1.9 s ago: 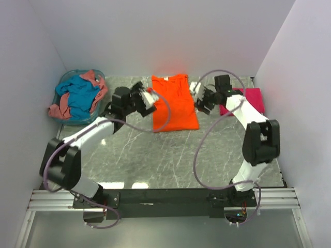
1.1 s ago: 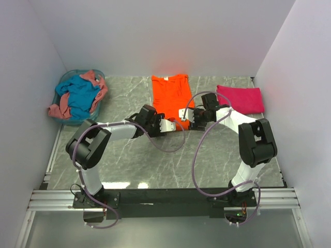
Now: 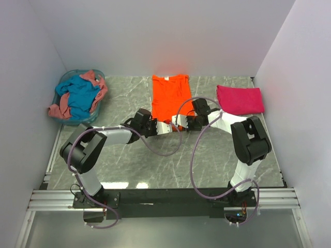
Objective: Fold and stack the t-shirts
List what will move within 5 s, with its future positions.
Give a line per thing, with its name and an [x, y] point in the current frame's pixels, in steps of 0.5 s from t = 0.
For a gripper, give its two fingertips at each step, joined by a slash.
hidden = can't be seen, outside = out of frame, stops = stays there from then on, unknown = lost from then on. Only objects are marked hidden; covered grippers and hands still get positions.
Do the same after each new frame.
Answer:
orange t-shirt: [173, 104] [174, 119] [174, 128] [173, 124] [172, 118] [172, 115] [172, 114] [172, 114] stops
robot's left gripper: [157, 128]/[157, 128] [160, 137]/[160, 137] [161, 161]/[161, 161] [153, 121]/[153, 121] [151, 108]/[151, 108] [151, 105]/[151, 105] [151, 102]/[151, 102] [150, 99]/[150, 99] [147, 95]/[150, 99] [127, 78]/[142, 82] [138, 105]/[149, 101]
robot's right gripper: [190, 129]/[189, 127] [193, 137]/[193, 137] [198, 151]/[198, 151] [186, 111]/[186, 111] [185, 103]/[185, 103] [185, 100]/[185, 100] [185, 97]/[185, 97] [185, 95]/[185, 95] [185, 97]/[191, 91] [189, 98]/[197, 92] [182, 105]/[191, 103]

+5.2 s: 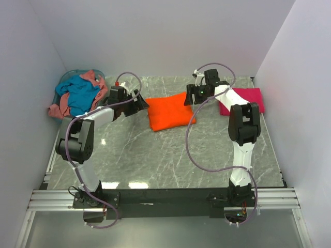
orange t-shirt: [170, 112] [170, 112] [169, 112] [169, 112] [182, 107] [194, 104] [206, 100] [217, 97] [219, 95] [222, 92] [223, 93]
robot's left gripper: [138, 111]/[149, 106] [131, 110]/[143, 107] [125, 118]/[138, 117] [124, 120]/[136, 120] [122, 121]/[136, 122] [122, 124]/[135, 125] stops
robot's right gripper: [185, 105]/[194, 104] [182, 107]/[191, 109] [175, 109]/[182, 111] [177, 113]/[177, 113] [191, 100]/[191, 100] [205, 95]/[205, 95] [213, 92]/[213, 92] [224, 86]/[224, 86] [226, 82]/[226, 82] [229, 79]/[229, 79] [232, 81]/[232, 81]

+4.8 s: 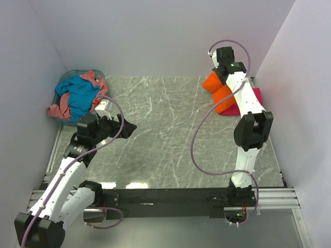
orange t-shirt: [222, 92] [225, 93] [228, 94] [230, 94] [232, 95] [234, 95] [236, 96] [237, 96] stops
robot's right gripper: [230, 81]/[230, 81] [234, 81]/[234, 81] [238, 81]/[238, 81] [238, 80]/[238, 80] [241, 83]/[241, 83] [247, 84]/[247, 84] [249, 87]/[249, 87] [251, 89]/[251, 89] [252, 92]/[254, 91] [253, 91]/[261, 88] [228, 98]/[234, 96]

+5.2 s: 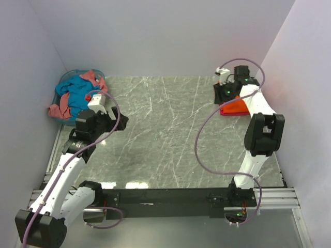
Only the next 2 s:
robot's left gripper: [112, 119]/[127, 118] [103, 116]/[121, 115] [96, 115]/[115, 115] [96, 123]/[114, 122] [96, 123]/[114, 122]
robot's right gripper: [214, 103]/[220, 100] [210, 103]/[219, 99] [226, 109]/[242, 108] [236, 110]/[252, 113] [236, 109]/[252, 113]

